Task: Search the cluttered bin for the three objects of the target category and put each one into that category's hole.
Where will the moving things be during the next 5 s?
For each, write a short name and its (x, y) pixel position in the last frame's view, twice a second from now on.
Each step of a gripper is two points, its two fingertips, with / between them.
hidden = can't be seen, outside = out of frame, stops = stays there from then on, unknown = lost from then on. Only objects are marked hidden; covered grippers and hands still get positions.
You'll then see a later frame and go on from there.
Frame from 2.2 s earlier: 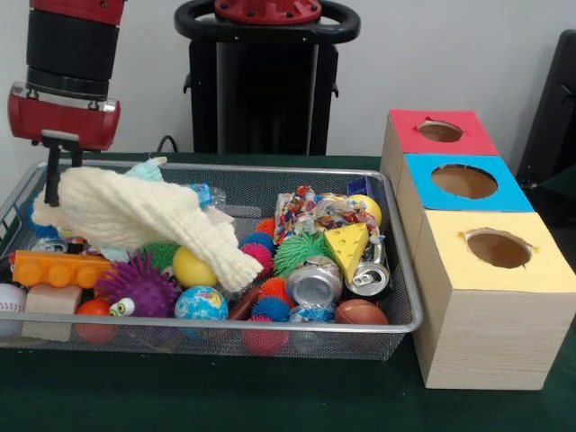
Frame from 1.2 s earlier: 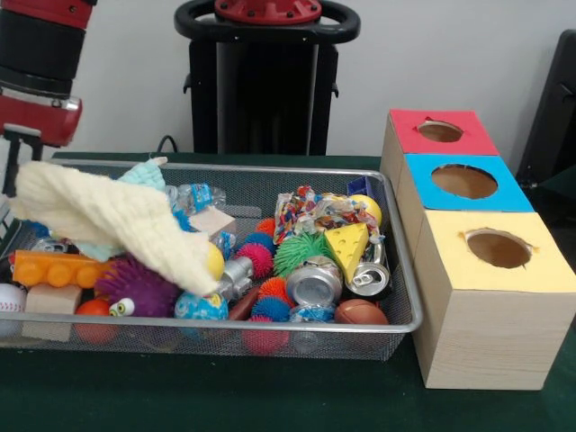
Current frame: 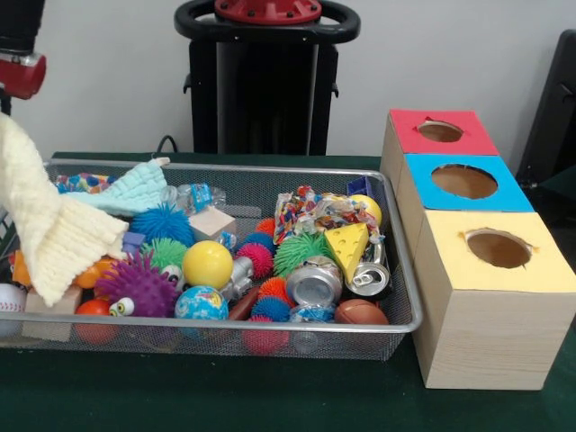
cream knitted cloth: (49, 216) (65, 212) (75, 212) (82, 208) (86, 210) (88, 215) stops
gripper: outside (56, 147)/(56, 147) (104, 153)/(104, 153) (118, 153)/(118, 153) (143, 155)/(114, 159) (146, 153)/(115, 157) (175, 119)/(144, 122) (221, 108)/(193, 111) (244, 110)/(218, 113) (296, 112)/(272, 116) (322, 116)/(298, 119)

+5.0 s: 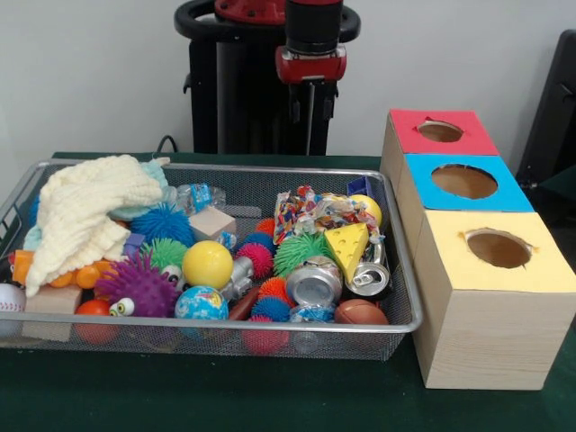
gripper: (320, 116)/(296, 118) (323, 121)/(298, 122) (327, 128)/(301, 127) (330, 140)/(305, 139) (332, 157)/(307, 157) (334, 162)/(310, 162) (336, 171)/(312, 171) (338, 179)/(314, 179) (338, 182)/(314, 182) (338, 182)/(314, 182) (337, 178)/(313, 176)

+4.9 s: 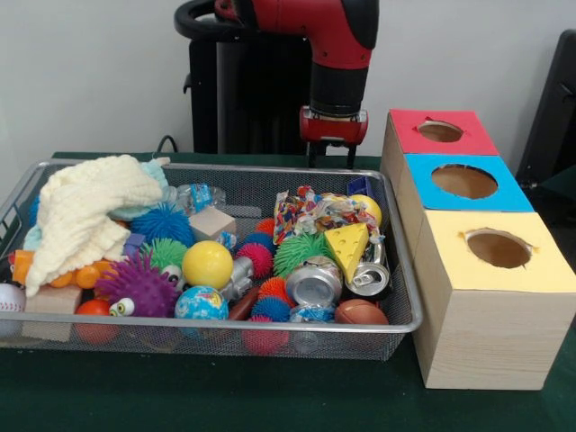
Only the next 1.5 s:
gripper: (337, 178)/(313, 176) (336, 157)/(311, 155) (331, 162)/(306, 159) (340, 159)/(315, 155)

